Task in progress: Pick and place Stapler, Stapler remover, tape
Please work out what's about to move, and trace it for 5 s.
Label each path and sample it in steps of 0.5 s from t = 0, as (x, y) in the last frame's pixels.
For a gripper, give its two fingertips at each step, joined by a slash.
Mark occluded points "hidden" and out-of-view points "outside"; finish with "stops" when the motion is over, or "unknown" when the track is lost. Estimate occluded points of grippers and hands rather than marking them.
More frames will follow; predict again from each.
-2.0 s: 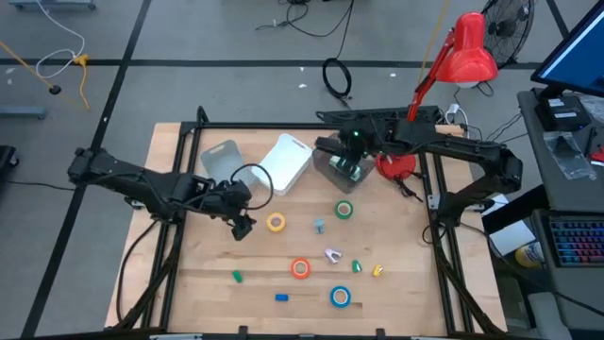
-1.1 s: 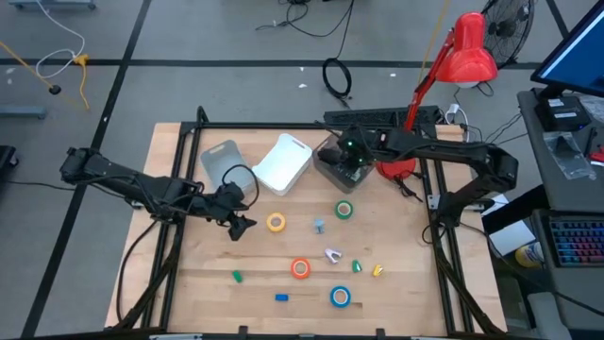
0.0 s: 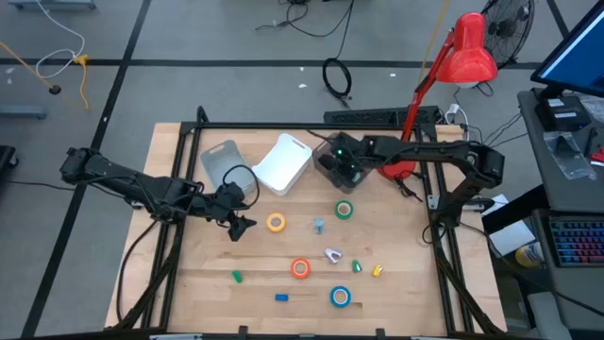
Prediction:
robot's right gripper: (339, 169)/(344, 165) (340, 174)/(346, 169) (341, 168)/(347, 162) (355, 178)/(359, 173) (354, 206)/(354, 202) (357, 222)/(357, 217) (365, 240)/(364, 237) (385, 269)/(384, 267) (383, 270)/(383, 269) (381, 266)/(380, 265) (385, 273)/(380, 267)

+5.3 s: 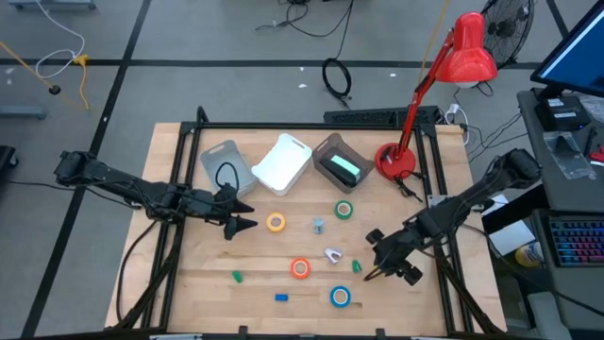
yellow staple remover: (377, 270) hidden hidden hidden hidden (352, 214) (339, 173) (338, 155) (349, 162) (357, 168) hidden
robot's right gripper: (385, 277)/(376, 266) (383, 278)/(374, 267) (382, 275)/(374, 265) (379, 271)/(376, 267) (378, 263)/(376, 259) (349, 216)/(349, 212) (333, 160)/(335, 156) (333, 154)/(335, 152) (355, 167)/(358, 164) (361, 167)/(364, 164) (361, 167)/(364, 164)

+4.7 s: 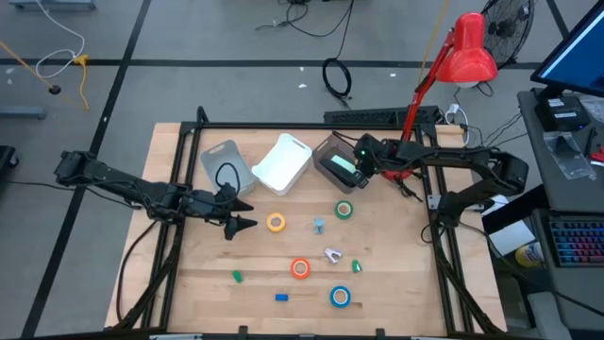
robot's right gripper: (361, 167)/(364, 164) (361, 168)/(365, 163) (359, 168)/(365, 162) (349, 169)/(353, 164) (350, 208)/(350, 204) (363, 247)/(362, 244) (371, 259)/(373, 257) (367, 262)/(369, 261) (362, 259)/(365, 258) (353, 267)/(356, 265) (352, 271)/(356, 269)

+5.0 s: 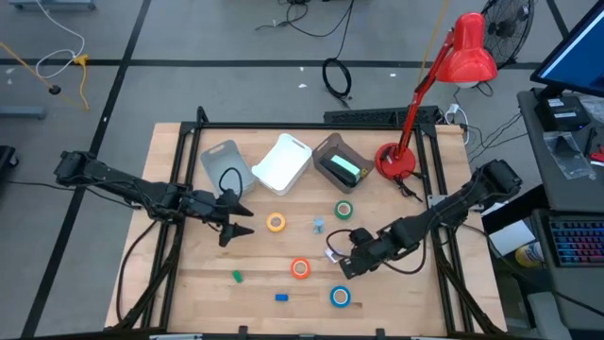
robot's right gripper: (352, 271)/(356, 269) (345, 275)/(348, 273) (348, 277)/(353, 275) (350, 275)/(360, 270) (352, 270)/(363, 265) (353, 269)/(363, 265) (353, 267)/(364, 264) (353, 272)/(364, 269) (356, 269)/(361, 268) (354, 264)/(358, 263) (347, 246)/(349, 245)

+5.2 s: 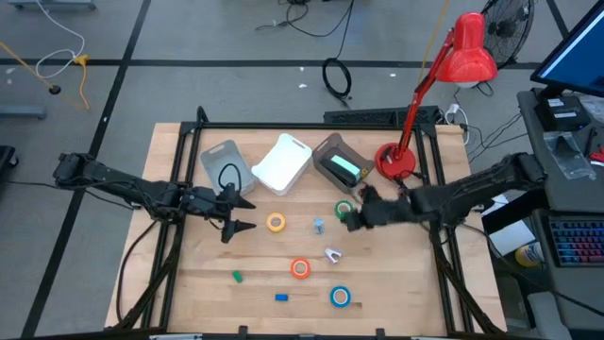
green staple remover: (343, 216) (343, 167) (355, 173) hidden hidden hidden hidden (359, 176) stops
robot's left gripper: (256, 208)/(257, 226) (257, 208)/(258, 225) (259, 202)/(261, 218) (259, 200)/(262, 215) (259, 200)/(262, 215) (259, 200)/(262, 215) (259, 200)/(262, 215) (259, 203)/(261, 218) (259, 203)/(261, 219) (258, 215)/(259, 226) (242, 227)/(253, 233)
robot's right gripper: (342, 219)/(345, 219) (341, 171)/(344, 170) (359, 167)/(361, 165) (360, 173)/(362, 171) (362, 172)/(365, 169) (362, 172)/(365, 169) (361, 168)/(365, 166) (360, 167)/(367, 163) (350, 169)/(353, 166) (361, 177)/(362, 177) (371, 186)/(371, 185)

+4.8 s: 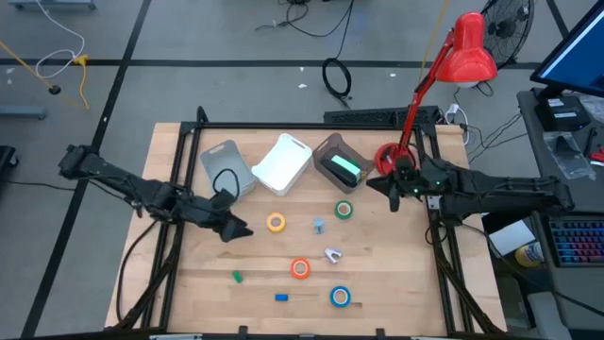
robot's left gripper: (247, 225)/(253, 233) (238, 251)/(256, 253) (234, 283)/(255, 275) (233, 281)/(253, 273) (227, 278)/(247, 270) (224, 279)/(244, 271) (225, 278)/(242, 272) (232, 275)/(237, 273) (257, 269)/(262, 267) (300, 233)/(304, 232) (335, 195)/(338, 195)
robot's right gripper: (367, 183)/(367, 182) (376, 192)/(376, 192) (381, 191)/(381, 191) (381, 195)/(381, 194) (381, 195)/(381, 194) (381, 195)/(381, 194) (381, 195)/(381, 195) (381, 195)/(381, 194) (381, 195)/(381, 194) (377, 205)/(377, 205) (363, 212)/(362, 209)

